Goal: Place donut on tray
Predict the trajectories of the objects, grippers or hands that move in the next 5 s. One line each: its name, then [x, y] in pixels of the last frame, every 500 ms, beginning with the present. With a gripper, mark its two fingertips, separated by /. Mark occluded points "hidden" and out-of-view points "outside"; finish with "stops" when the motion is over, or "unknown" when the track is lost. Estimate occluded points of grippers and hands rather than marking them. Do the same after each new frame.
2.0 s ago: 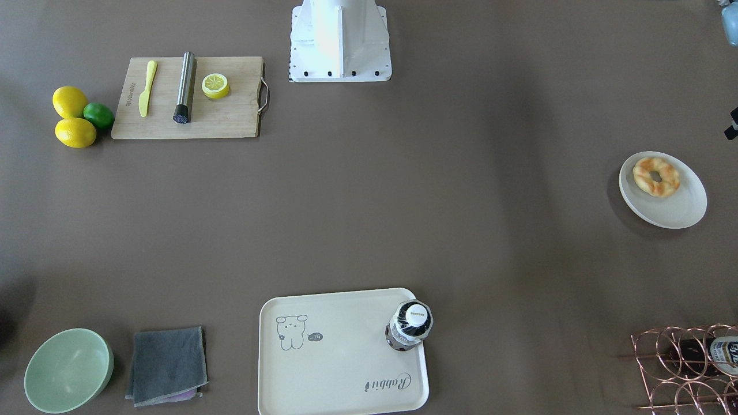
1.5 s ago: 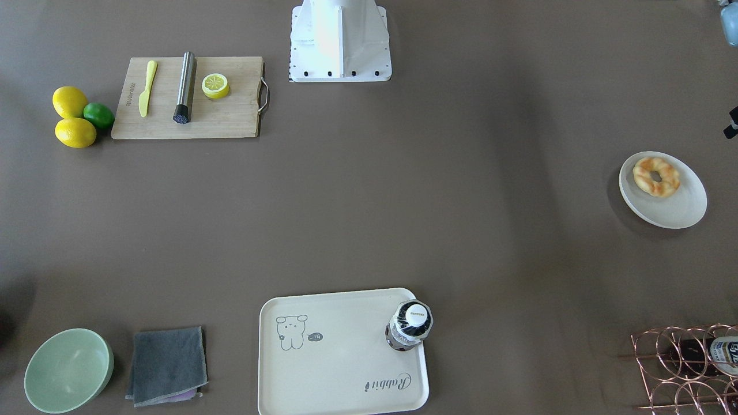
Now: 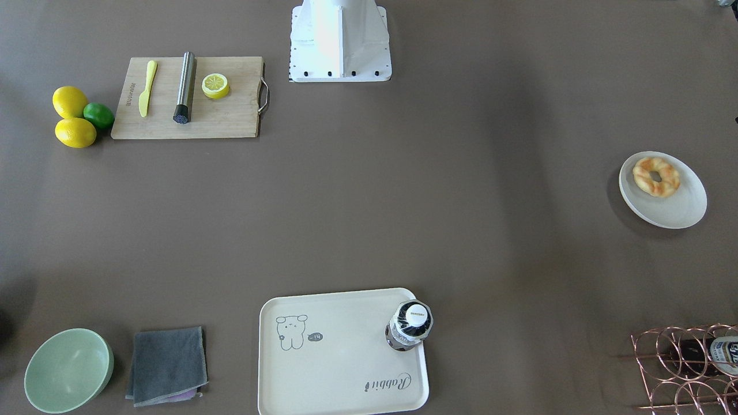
white round plate: [663, 190] [663, 190] [663, 190] [663, 190] [663, 190] [663, 190] [663, 190] [663, 190] [663, 190] [652, 192] [634, 195]
golden twisted donut: [656, 176] [656, 176] [656, 176] [656, 176] [656, 176] [656, 176] [656, 176] [656, 176] [656, 176] [644, 178] [627, 180]
robot's left gripper: outside outside outside outside outside/[723, 173] outside/[703, 191] [726, 196]/[698, 192] [718, 193]/[696, 189] [717, 192]/[697, 189] [707, 192]/[706, 192] [689, 194]/[688, 194]

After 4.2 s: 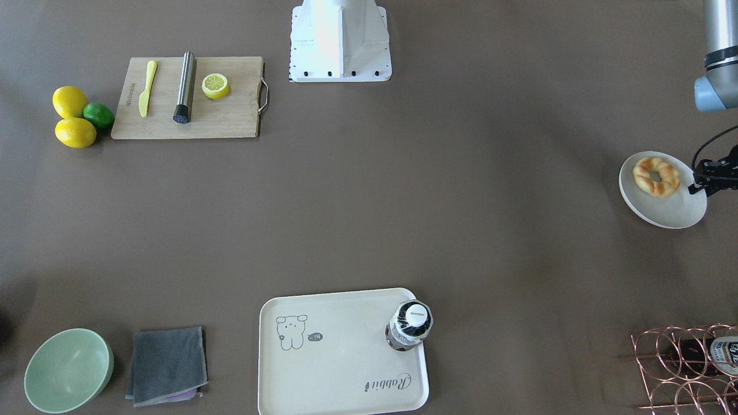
white round plate: [663, 190] [646, 193] [629, 196] [554, 184] [470, 171] [389, 158] [332, 151] [320, 147] [313, 144] [310, 141] [307, 158]
golden twisted donut: [656, 176] [638, 179] [621, 181] [549, 170] [468, 158] [390, 146] [333, 139] [321, 136] [314, 134] [312, 131] [309, 147]
robot's left gripper: [715, 192]/[699, 189] [704, 193]/[703, 193] [679, 194]/[678, 194] [617, 181]/[616, 181] [538, 162]/[537, 162] [434, 149]/[433, 149] [384, 141]/[383, 141] [368, 137]/[367, 137] [366, 133]/[364, 133] stops
robot's right gripper: outside outside outside outside [38, 151]/outside [150, 150]/[108, 150] [239, 142]/[198, 141] [276, 134]/[235, 134] [274, 137]/[247, 138] [266, 139]/[254, 139] [260, 139]/[259, 139]

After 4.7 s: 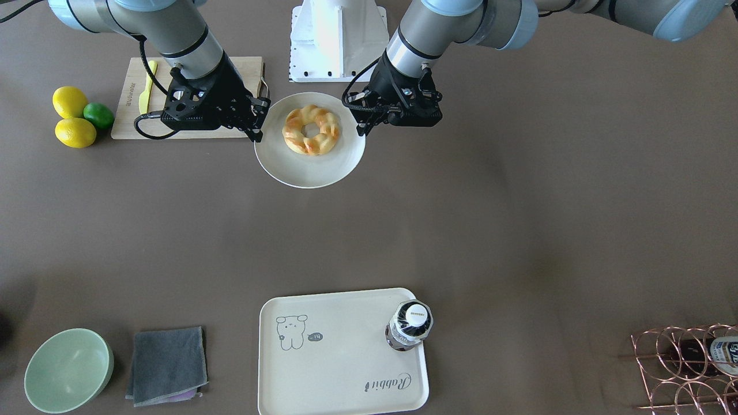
white round plate: [310, 141] [304, 169] [298, 198] [297, 239] [306, 305] [314, 361] stops
golden twisted donut: [311, 130] [307, 159] [303, 187] [303, 227] [315, 294] [325, 351] stops
robot's left gripper: [364, 131]/[363, 131] [366, 130]/[360, 130] [393, 128]/[359, 128] [408, 126]/[369, 126] [407, 125]/[368, 126] [408, 128]/[370, 129] [409, 131]/[371, 133] [420, 137]/[381, 138] [518, 154]/[474, 152] [676, 150]/[628, 143] outside/[713, 117]
robot's right gripper: [261, 139]/[258, 139] [260, 139]/[259, 139] [257, 154]/[256, 154] [248, 227]/[247, 227] [271, 298]/[270, 297] [281, 327]/[280, 326] [292, 338]/[279, 324] [276, 329]/[247, 300] [165, 286]/[137, 265] outside outside

